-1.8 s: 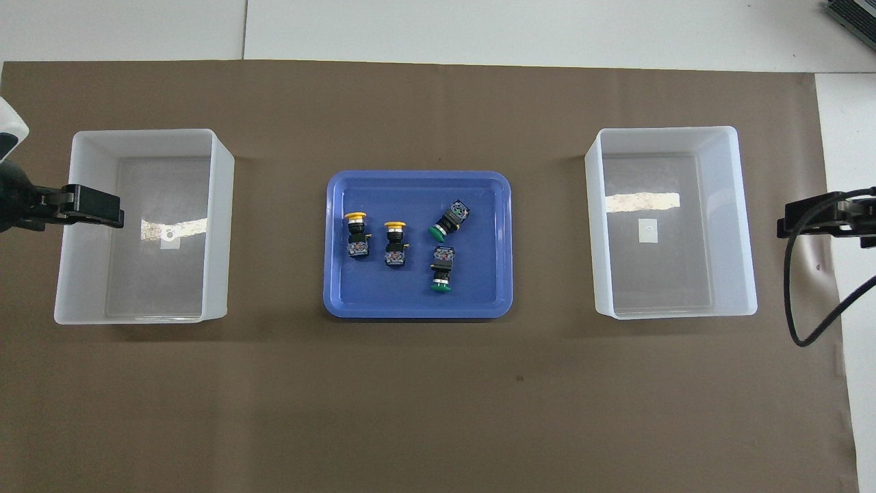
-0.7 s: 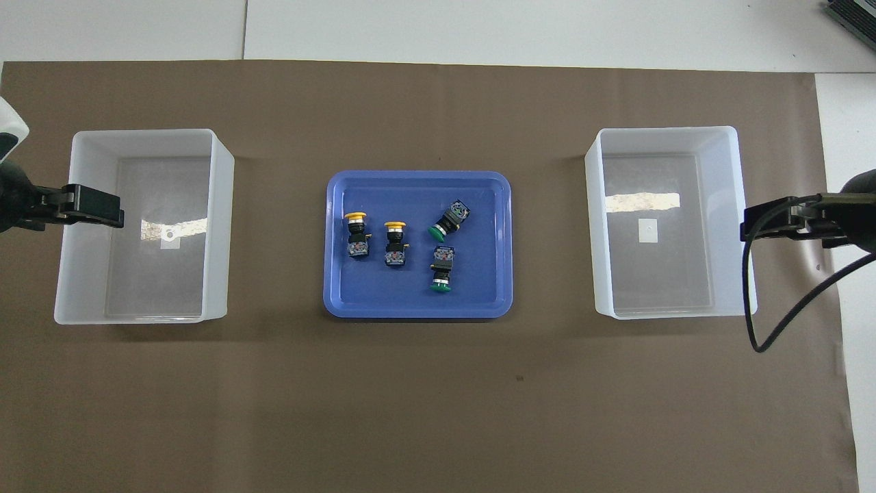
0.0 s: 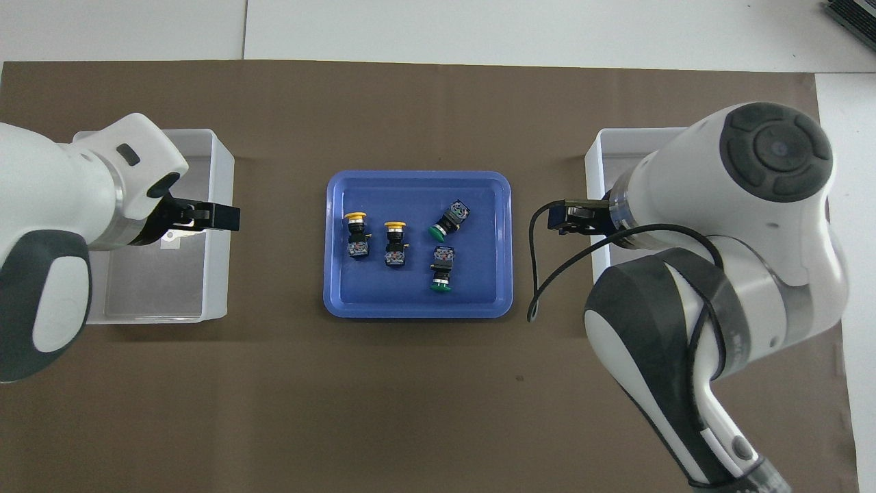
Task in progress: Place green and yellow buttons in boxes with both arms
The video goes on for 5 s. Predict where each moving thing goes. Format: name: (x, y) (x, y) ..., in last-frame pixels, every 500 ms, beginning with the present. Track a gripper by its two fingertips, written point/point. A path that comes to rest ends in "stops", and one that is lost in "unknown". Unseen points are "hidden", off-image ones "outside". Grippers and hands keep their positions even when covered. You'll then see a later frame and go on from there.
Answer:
yellow push button: (357, 234) (357, 234) (357, 234) (357, 234) (357, 234) (348, 228) (289, 210) (201, 185) (148, 176) (148, 177) (164, 178)
green push button: (450, 220) (450, 220) (450, 220) (450, 220) (450, 220) (450, 220) (450, 220) (450, 220) (450, 214) (530, 195) (621, 186)
robot's left gripper: (223, 218)/(156, 214) (337, 225)/(282, 226) (370, 230)/(319, 235) (372, 236)/(342, 241) (371, 238)/(345, 243) (357, 235)/(336, 239) (299, 217)/(275, 221) (186, 187)/(161, 189) (140, 182)/(115, 182) (169, 187)/(146, 186) (184, 184)/(162, 183)
robot's right gripper: (631, 235)/(568, 227) (550, 238)/(496, 229) (538, 231)/(488, 234) (520, 235)/(470, 229) (498, 223)/(453, 202) (483, 226)/(440, 207) (480, 223)/(439, 205) (463, 222)/(444, 213) (485, 204)/(464, 192) (616, 177)/(592, 171) (681, 188)/(660, 190)

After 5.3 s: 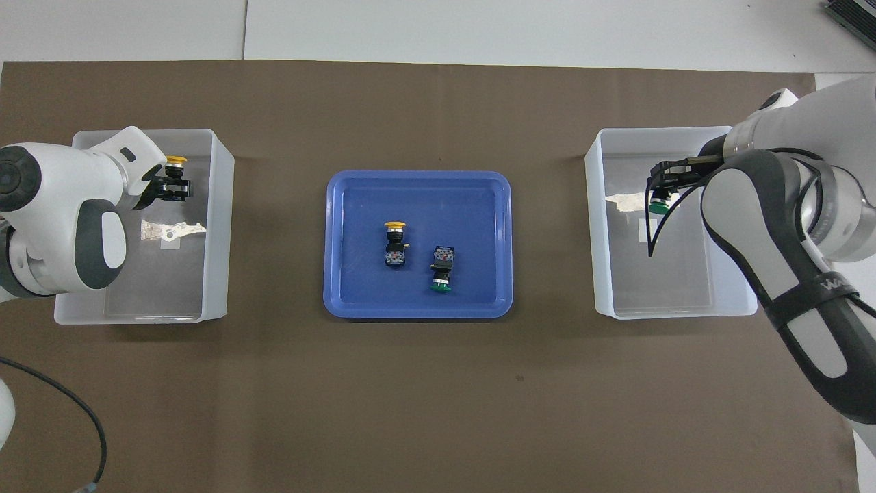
yellow push button: (396, 244) (396, 244) (396, 244) (396, 244) (396, 244) hidden hidden (338, 212) (248, 192) (150, 170) (141, 168)
robot's left gripper: (188, 182)/(158, 180) (179, 171)/(125, 168) (222, 186)/(164, 183) (322, 217)/(267, 212) (383, 239)/(331, 236) (413, 250)/(368, 249) (401, 250)/(381, 250) (334, 215)/(311, 217) (217, 188)/(193, 192) (149, 176)/(125, 178) (154, 175)/(132, 176)
robot's right gripper: (682, 197)/(661, 201) (680, 197)/(650, 204) (686, 189)/(640, 196) (679, 194)/(628, 195) (616, 212)/(563, 210) (582, 226)/(528, 226) (551, 236)/(498, 233) (515, 240)/(463, 236) (460, 259)/(412, 259) (453, 261)/(423, 262) (466, 242)/(445, 241)

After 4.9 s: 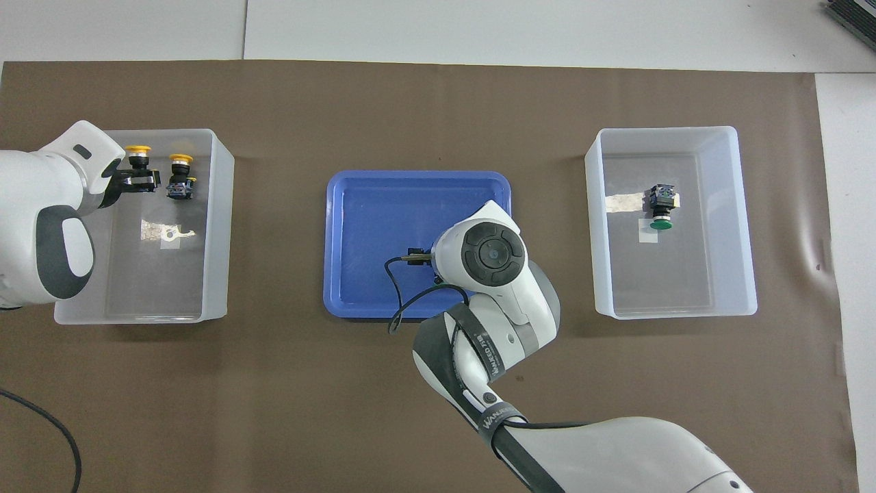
green push button: hidden (534, 211) (660, 217) (660, 238) (654, 247) (647, 249) stops
robot's left gripper: (150, 176)/(128, 177) (161, 173)/(139, 174) (171, 167)/(120, 169) (175, 183)/(121, 184) (204, 204)/(143, 201) (156, 179)/(84, 176) (121, 174)/(45, 172) (131, 212)/(57, 209) (115, 213)/(40, 212) (94, 217)/(16, 217) (103, 214)/(27, 214)
robot's right gripper: (453, 257)/(432, 256) (569, 197)/(545, 195) (671, 208)/(649, 208) (662, 239)/(642, 239) (660, 239)/(640, 239) (656, 241)/(633, 241) (676, 225)/(628, 225) (723, 202)/(666, 200) (816, 201)/(743, 197) (864, 224)/(786, 215) (855, 225)/(778, 219)

